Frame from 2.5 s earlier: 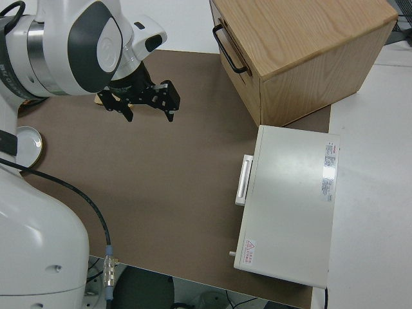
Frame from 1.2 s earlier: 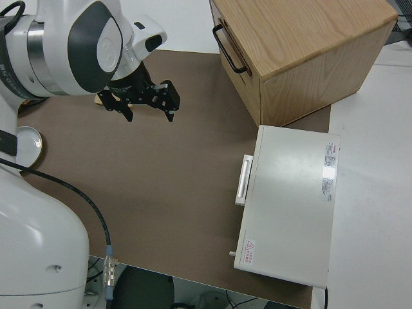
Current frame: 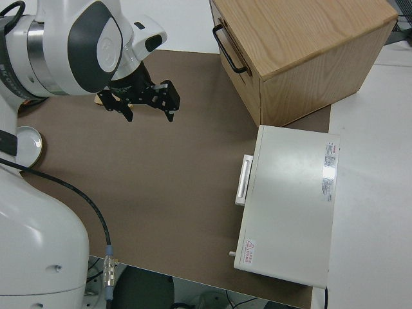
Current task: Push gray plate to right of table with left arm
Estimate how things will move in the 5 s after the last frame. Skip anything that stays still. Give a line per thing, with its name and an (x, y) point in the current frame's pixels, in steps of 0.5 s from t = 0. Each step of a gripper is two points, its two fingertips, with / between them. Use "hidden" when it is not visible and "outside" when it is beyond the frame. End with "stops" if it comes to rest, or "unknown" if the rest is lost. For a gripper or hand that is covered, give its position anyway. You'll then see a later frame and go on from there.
gray plate: (22, 149) (22, 149) (22, 149) (22, 149) (22, 149) (22, 150) (22, 150) (23, 151) (27, 152) (32, 154) (40, 156)
left gripper: outside outside outside outside (8, 149)/(1, 152) (7, 150)/(2, 152) (6, 150)/(2, 151) (7, 151)/(4, 152) (11, 152)/(8, 153) (15, 154)/(12, 155) (23, 156)/(21, 158)

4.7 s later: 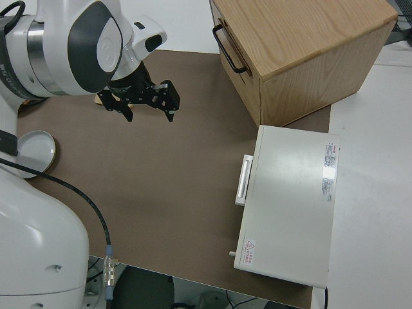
gray plate: (33, 154) (46, 158) (62, 161) (78, 164) (95, 169) (113, 176) (130, 184) (141, 186) (151, 187) (157, 188) (157, 188)
left gripper: (17, 154)/(14, 156) (29, 158)/(26, 159) (44, 161)/(41, 163) (60, 165)/(57, 166) (76, 171)/(73, 172) (92, 178)/(89, 179) (108, 186)/(105, 187) (119, 189)/(116, 190) (128, 190)/(125, 191) (134, 189)/(127, 190) (133, 182)/(116, 184)

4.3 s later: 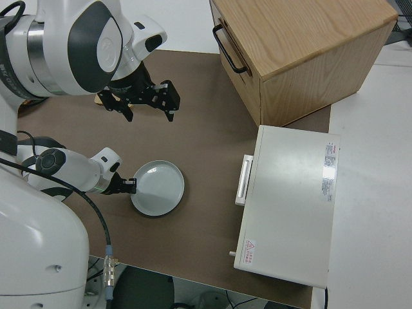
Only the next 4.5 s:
left gripper: (135, 191)/(131, 192) (134, 184)/(120, 186) (133, 177)/(108, 180) (97, 162)/(72, 163) (62, 146)/(36, 145) (27, 136)/(3, 136) outside outside outside outside

